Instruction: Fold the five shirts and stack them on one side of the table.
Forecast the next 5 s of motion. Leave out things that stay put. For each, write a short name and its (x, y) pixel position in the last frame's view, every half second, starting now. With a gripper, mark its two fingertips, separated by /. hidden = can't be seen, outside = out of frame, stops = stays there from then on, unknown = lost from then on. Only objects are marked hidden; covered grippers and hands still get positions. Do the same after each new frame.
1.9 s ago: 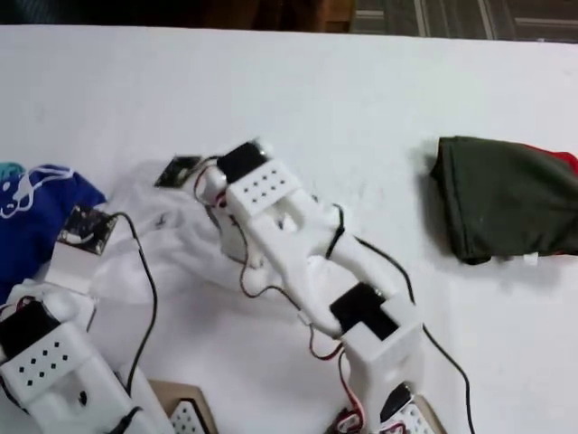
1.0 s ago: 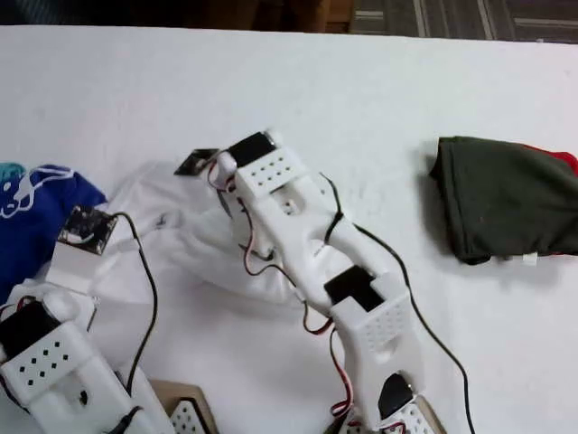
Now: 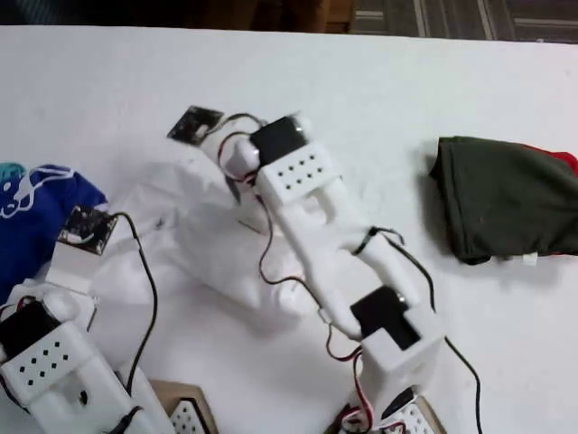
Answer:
left gripper: (88, 284)/(95, 288) (88, 284)/(95, 288) (88, 284)/(95, 288) (88, 284)/(95, 288) (88, 284)/(95, 288) (63, 274)/(70, 277) (54, 268)/(61, 270) (50, 265)/(57, 267) stops
right gripper: (261, 215)/(267, 211) (273, 206)/(279, 202) (270, 209)/(291, 198) (284, 222)/(320, 199) (285, 219)/(297, 211) (276, 188)/(284, 184) (273, 185)/(280, 180) (267, 192)/(275, 187) (263, 197)/(275, 190) (266, 196)/(295, 180) (266, 194)/(296, 178)

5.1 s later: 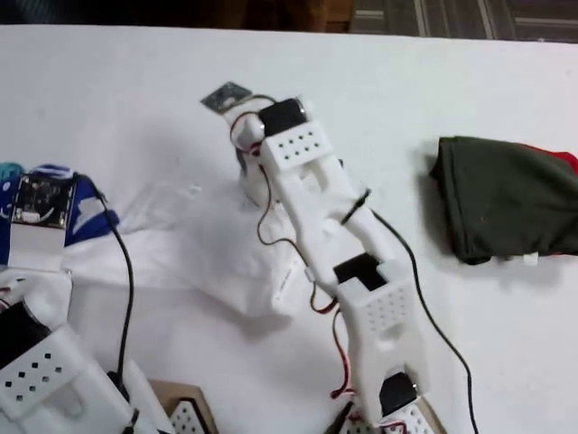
right gripper: (266, 193)/(296, 177) (261, 186)/(289, 172) (258, 217)/(288, 199) (266, 239)/(294, 212) (260, 218)/(293, 194) (251, 220)/(290, 197) (249, 264)/(288, 232) (258, 260)/(291, 226) (269, 255)/(293, 215) (279, 252)/(294, 203) (281, 251)/(295, 204)

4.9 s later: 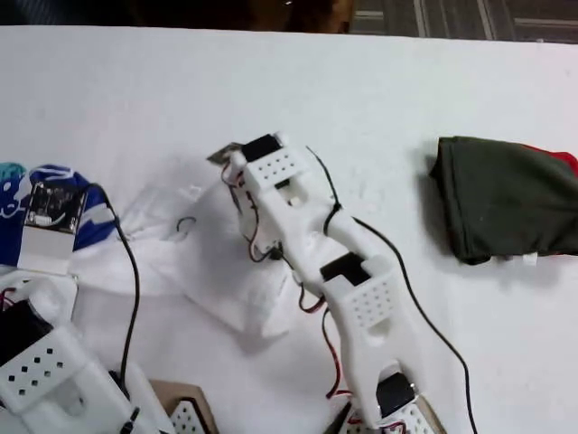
right gripper: (282, 254)/(296, 204) (278, 241)/(291, 203) (277, 231)/(295, 196) (271, 227)/(291, 194) (263, 229)/(287, 196) (255, 224)/(282, 194) (257, 226)/(283, 196) (258, 229)/(282, 197) (259, 232)/(281, 198) (259, 234)/(279, 200) (256, 235)/(277, 201)

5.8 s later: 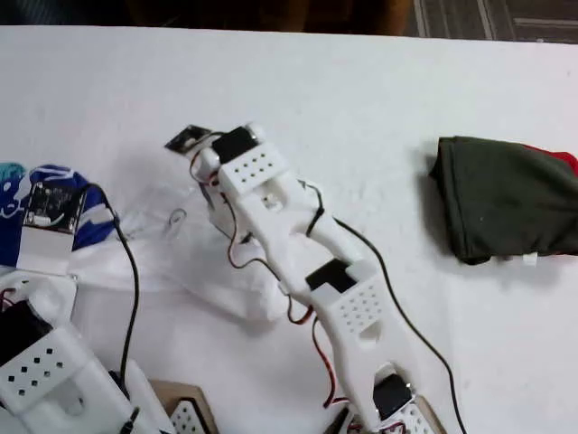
white shirt: (201, 246) (198, 244) (195, 242) (194, 247) (194, 248) (194, 248) (194, 248) (194, 249) (192, 239) (189, 220) (183, 206)
left gripper: (54, 268)/(61, 269) (44, 262)/(51, 264) (34, 256)/(41, 258) (34, 258)/(42, 259) (34, 258)/(42, 259) (34, 258)/(42, 259) (34, 258)/(42, 259) (34, 258)/(42, 259) (34, 258)/(42, 259) (30, 253)/(37, 255) (14, 261)/(19, 260)
right gripper: (251, 236)/(273, 204) (244, 217)/(274, 190) (236, 197)/(275, 176) (243, 203)/(282, 180) (251, 222)/(278, 194) (254, 225)/(279, 196) (256, 229)/(278, 202) (258, 231)/(273, 212) (248, 197)/(256, 191) (239, 154)/(247, 147) (279, 128)/(288, 121)

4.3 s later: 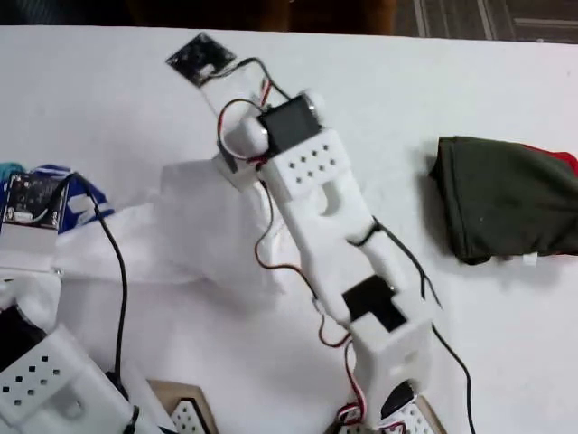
white shirt: (191, 230) (187, 204) (176, 210) (193, 237) (209, 264) (173, 307) (166, 316) (166, 318) (165, 322) (177, 322) (193, 320)
left gripper: (34, 258)/(42, 259) (23, 247)/(31, 248) (0, 282)/(1, 278) (0, 275)/(1, 270) (0, 268)/(1, 262) (21, 233)/(34, 232) (55, 261)/(71, 263) (52, 291)/(72, 288) (49, 307)/(71, 305) stops
right gripper: (238, 165)/(246, 159) (240, 137)/(249, 129) (337, 114)/(347, 109) (400, 127)/(411, 123) (464, 141)/(475, 137) (375, 114)/(386, 111) (272, 176)/(285, 168) (210, 224)/(237, 204) (204, 275)/(225, 245) (243, 287)/(256, 252) (272, 267)/(290, 227)

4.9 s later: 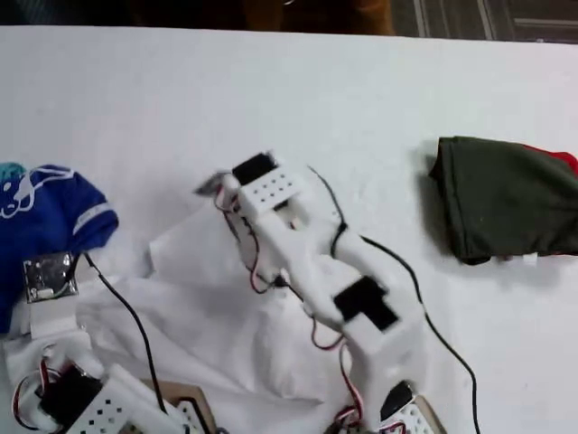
white shirt: (193, 320) (193, 320) (193, 320) (193, 320) (193, 317) (192, 310) (192, 306) (192, 310) (193, 312) stops
left gripper: (49, 309)/(70, 307) (56, 306)/(76, 304) (56, 306)/(76, 304) (56, 306)/(76, 304) (56, 306)/(76, 304) (56, 306)/(76, 304) (33, 313)/(72, 299) stops
right gripper: (283, 282)/(295, 238) (228, 207)/(266, 185) (213, 220)/(240, 191) (239, 234)/(260, 203) (236, 223)/(247, 208) (225, 192)/(233, 184) (234, 168)/(242, 162) (247, 226)/(265, 198) (258, 242)/(273, 205) (275, 259)/(282, 207) (262, 244)/(275, 203)

